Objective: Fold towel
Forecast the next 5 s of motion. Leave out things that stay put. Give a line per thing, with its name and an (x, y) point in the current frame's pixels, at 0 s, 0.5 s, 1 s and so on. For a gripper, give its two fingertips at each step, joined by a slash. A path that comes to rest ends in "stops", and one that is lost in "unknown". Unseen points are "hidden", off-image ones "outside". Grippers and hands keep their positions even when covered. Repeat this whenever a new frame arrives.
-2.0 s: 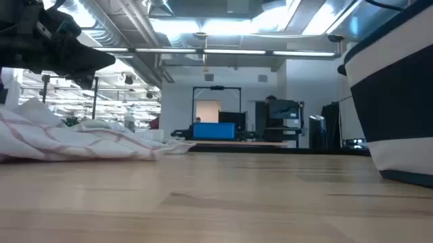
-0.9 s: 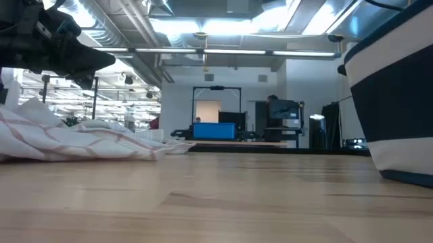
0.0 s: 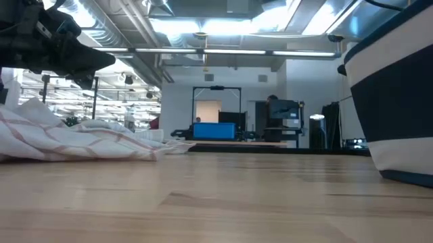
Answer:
white towel with red checks: (58, 138) (58, 138) (58, 138) (58, 138) (58, 138) (58, 138) (58, 138) (65, 136) (109, 126) (175, 113) (185, 113)
robot's left gripper: (114, 61)/(114, 61) (114, 61)/(114, 61) (112, 19)/(112, 19) (115, 25)/(115, 24) (146, 22)/(146, 22) (141, 84)/(141, 84) (99, 122)/(100, 119) (98, 140)/(98, 140) (151, 89)/(151, 89) (199, 42)/(199, 42) (207, 33)/(207, 33)
robot's right gripper: (340, 73)/(339, 73) (340, 73)/(339, 73) (340, 72)/(339, 72) (339, 72)/(339, 72) (328, 72)/(328, 72) (329, 79)/(329, 79) (329, 83)/(329, 83) (329, 83)/(329, 83) (327, 40)/(327, 40) (290, 57)/(290, 59) (262, 83)/(261, 79)

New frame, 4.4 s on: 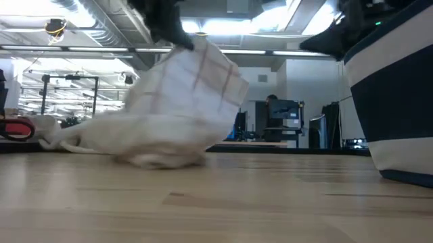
white towel with red checks: (173, 113) (183, 113) (193, 112) (202, 111) (208, 109) (230, 113) (243, 124) (245, 128) (245, 129) (228, 124) (186, 111)
robot's left gripper: (194, 47)/(194, 47) (206, 35)/(206, 35) (211, 28)/(211, 27) (211, 27)/(211, 27) (210, 29)/(210, 29) (205, 40)/(206, 38) (199, 95)/(202, 96) (197, 112)/(192, 110) (190, 129)/(185, 130) (177, 97)/(177, 97) (121, 28)/(120, 27)
robot's right gripper: (298, 48)/(298, 50) (270, 86)/(268, 84) (247, 83)/(249, 73) (231, 71)/(235, 62) (238, 43)/(241, 39) (270, 33)/(270, 33) (315, 70)/(315, 70) (311, 87)/(311, 87) (308, 89)/(308, 89) (300, 81)/(300, 81) (271, 80)/(271, 80)

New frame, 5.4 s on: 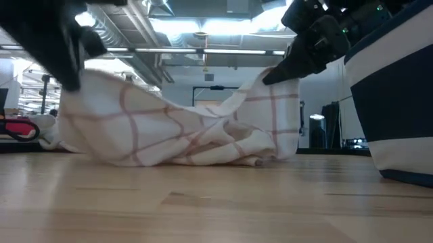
white towel with red checks: (177, 124) (176, 124) (175, 124) (175, 124) (178, 124) (178, 126) (168, 129) (157, 132) (156, 133) (156, 134) (154, 98)
robot's left gripper: (83, 97)/(80, 94) (82, 72)/(70, 67) (99, 134)/(95, 133) (83, 153)/(76, 151) (77, 142)/(77, 142) (66, 77)/(66, 76) outside (36, 83)/(23, 65) (44, 114)/(33, 103) (43, 127)/(39, 124) outside
robot's right gripper: (264, 82)/(264, 82) (266, 72)/(266, 72) (267, 70)/(267, 70) (268, 71)/(268, 71) (268, 71)/(268, 71) (268, 75)/(268, 75) (271, 79)/(271, 79) (267, 86)/(267, 86) (266, 90)/(266, 90) (266, 89)/(266, 89) (252, 26)/(252, 26)

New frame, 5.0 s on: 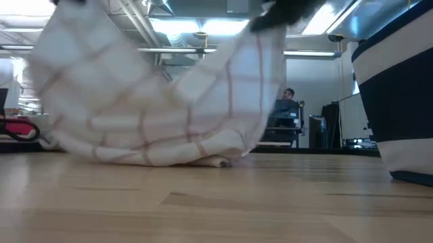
white towel with red checks: (154, 98) (187, 77) (203, 65) (189, 68) (203, 68) (196, 67) (189, 66) (180, 74) (181, 87) (222, 126) (239, 158)
robot's right gripper: (252, 26)/(252, 26) outside outside outside outside outside outside outside outside outside (265, 34)/(264, 35)

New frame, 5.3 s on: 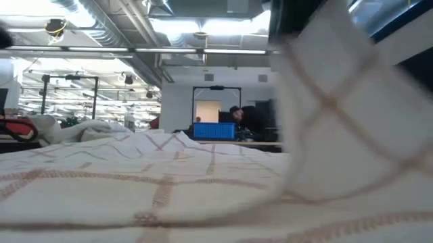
white towel with red checks: (227, 172) (206, 184) (205, 183) (200, 180) (204, 181) stops
robot's left gripper: outside (105, 87)/(109, 87) (118, 133)/(122, 134) (149, 119)/(151, 114) (140, 116)/(143, 115) (136, 139)/(137, 137) (139, 153)/(140, 149) (133, 106)/(134, 104) (106, 151)/(111, 151) (111, 155)/(111, 155) (113, 113)/(114, 114)
robot's right gripper: (291, 36)/(279, 47) (194, 83)/(202, 81) (228, 164)/(231, 149) (224, 165)/(228, 148) (233, 168)/(237, 156) (211, 170)/(219, 162) (212, 175)/(220, 166) (211, 175)/(218, 166) (207, 173)/(216, 165) stops

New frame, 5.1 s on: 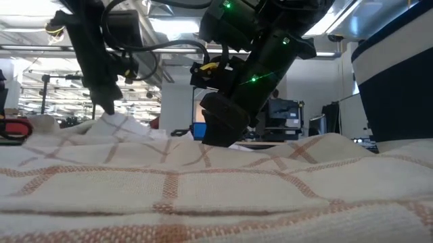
robot's left gripper: (113, 112)/(113, 112) (107, 112)/(109, 114) (135, 82)/(139, 82) (85, 43)/(74, 26) outside outside outside outside outside outside outside
robot's right gripper: (207, 173)/(215, 165) (207, 173)/(215, 165) (211, 157)/(217, 149) (224, 74)/(220, 87) (253, 7)/(234, 55) (315, 55)/(275, 93) (411, 82)/(334, 100) (392, 96)/(326, 105) (374, 96)/(317, 103) (370, 97)/(315, 103) (380, 96)/(320, 103)

